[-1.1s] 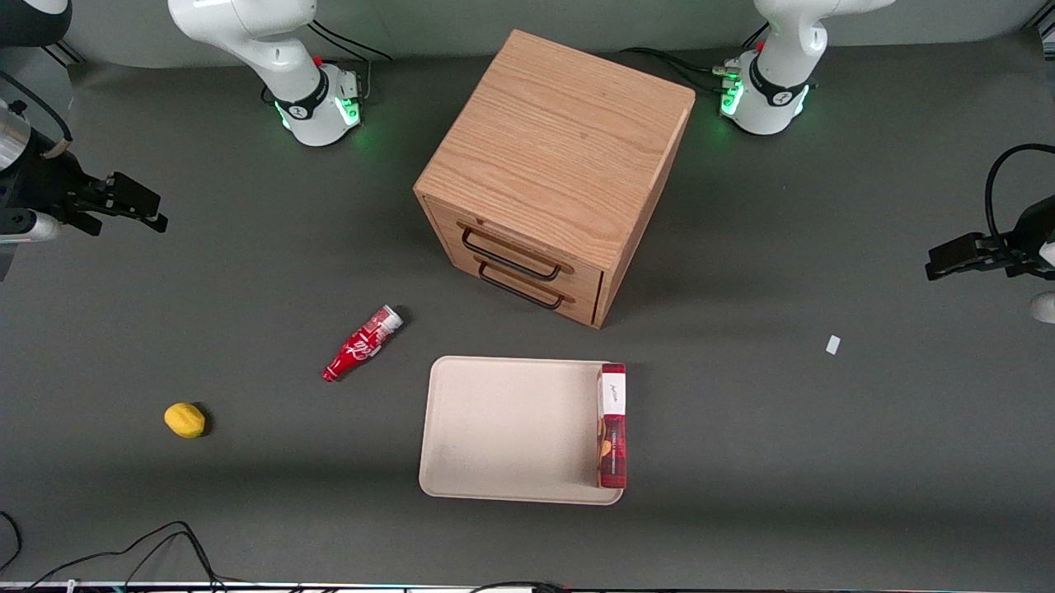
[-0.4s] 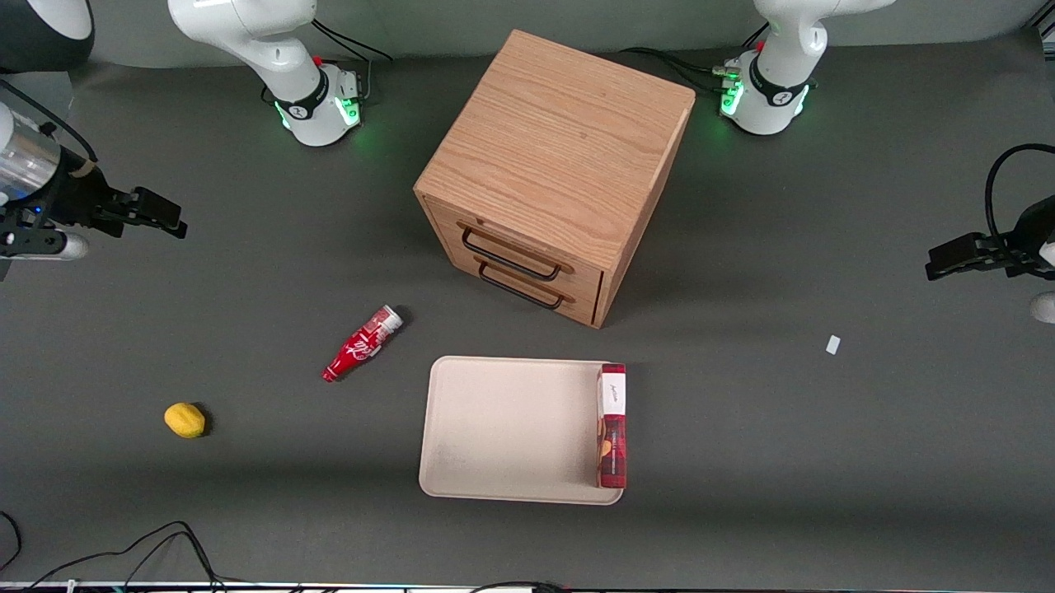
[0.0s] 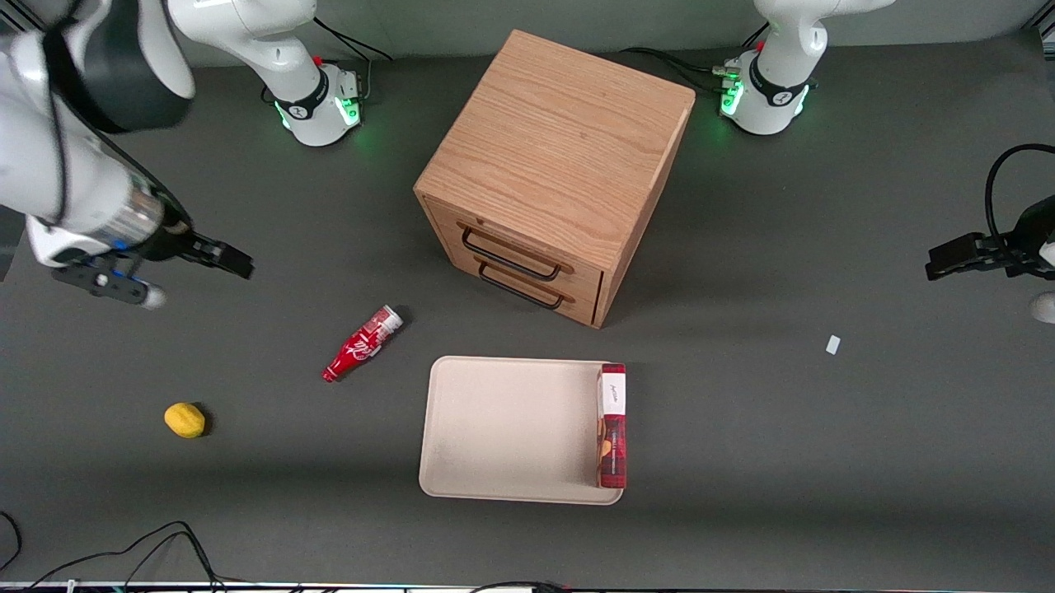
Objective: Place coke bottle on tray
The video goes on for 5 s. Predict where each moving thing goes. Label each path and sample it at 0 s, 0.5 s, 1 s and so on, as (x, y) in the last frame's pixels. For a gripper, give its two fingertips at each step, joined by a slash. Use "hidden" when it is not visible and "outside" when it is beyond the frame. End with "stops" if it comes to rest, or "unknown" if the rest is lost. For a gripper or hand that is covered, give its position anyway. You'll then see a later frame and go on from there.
red coke bottle: (364, 341) (364, 341) (364, 341) (364, 341) (364, 341) (363, 343) (359, 349) (354, 357) (354, 367) (423, 411) (444, 427)
gripper: (195, 256)/(246, 271) (288, 298)/(326, 323) (329, 320)/(360, 347) (346, 328)/(374, 354) (353, 334)/(375, 353) (356, 337)/(373, 352) (340, 342)/(360, 357) (296, 347)/(324, 359) (343, 367)/(377, 369) (411, 414)/(441, 412) (430, 427)/(457, 424)

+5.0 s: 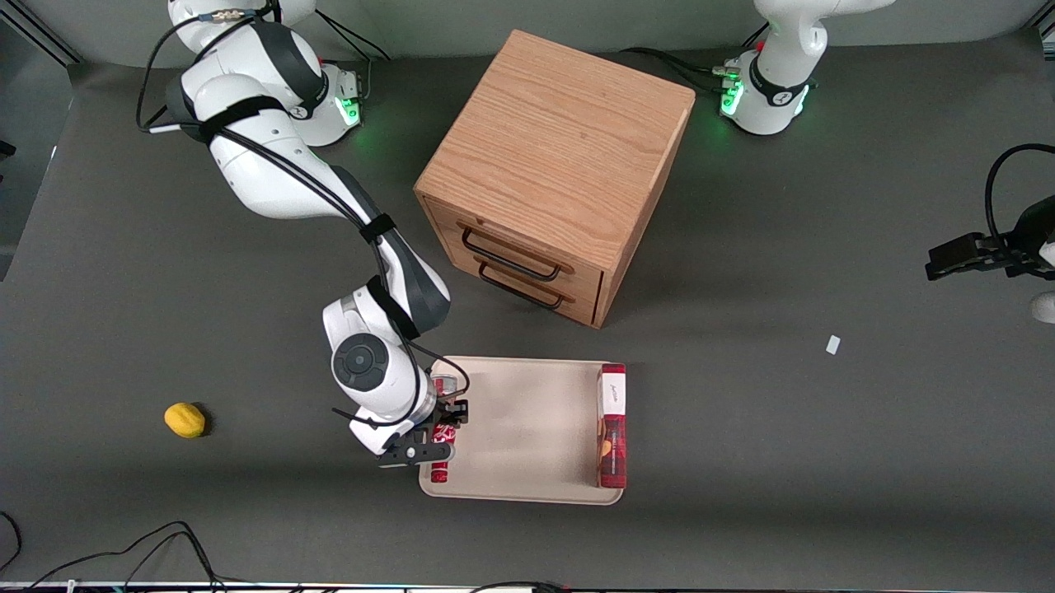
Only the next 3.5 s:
gripper: (429, 427)/(456, 424) (438, 433)/(464, 430) (436, 438)/(474, 434) (432, 440)/(476, 436) (432, 443)/(476, 438) (376, 433)/(427, 430) (260, 365)/(315, 364) (171, 266)/(225, 268)

